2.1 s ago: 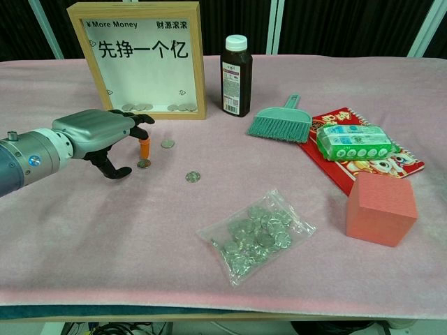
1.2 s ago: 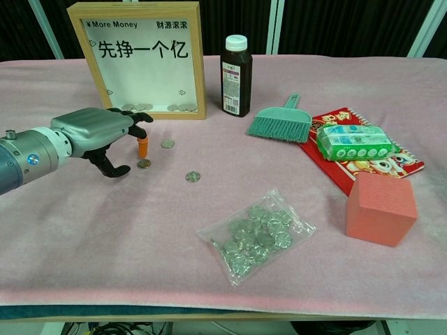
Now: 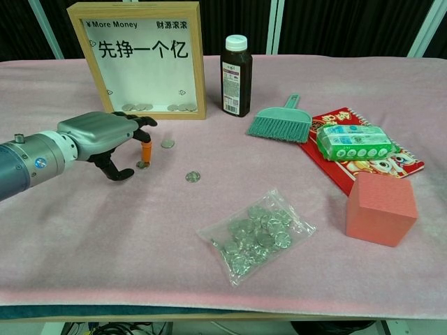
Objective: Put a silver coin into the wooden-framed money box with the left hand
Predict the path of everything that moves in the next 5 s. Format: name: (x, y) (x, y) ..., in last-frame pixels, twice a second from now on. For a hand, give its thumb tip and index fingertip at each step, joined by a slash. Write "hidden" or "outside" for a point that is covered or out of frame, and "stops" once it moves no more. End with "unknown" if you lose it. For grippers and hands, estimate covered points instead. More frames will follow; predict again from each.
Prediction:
silver coin: (142, 165) (142, 165) (142, 165) (142, 165) (142, 165) (142, 162) (145, 160) (150, 156) stops
left robot hand: (133, 172)/(146, 161) (135, 172)/(146, 163) (137, 170)/(147, 163) (138, 169)/(147, 163) (139, 168)/(147, 162) (137, 165)/(147, 158) (140, 161)/(152, 154) (147, 157)/(156, 152) (148, 156)/(154, 153) (147, 152)/(150, 152) (145, 151)/(149, 150)

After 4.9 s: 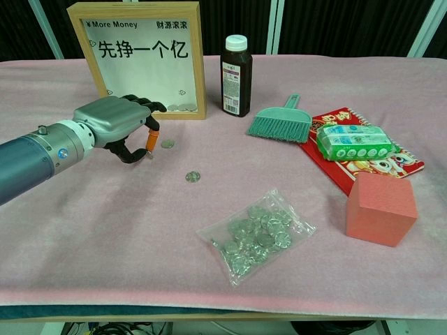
silver coin: (149, 154) (148, 156) (147, 154) (144, 136) (129, 90) hidden hidden hidden (132, 0) stops
left robot hand: (145, 151)/(149, 150) (146, 153)/(149, 152) (144, 151)/(147, 151) (141, 133)/(144, 133) (125, 86)/(129, 85) outside outside outside outside outside (128, 1)/(135, 0)

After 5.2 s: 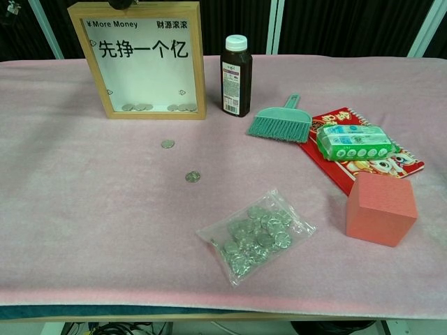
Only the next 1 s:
silver coin: (131, 1) (154, 100) (152, 107)

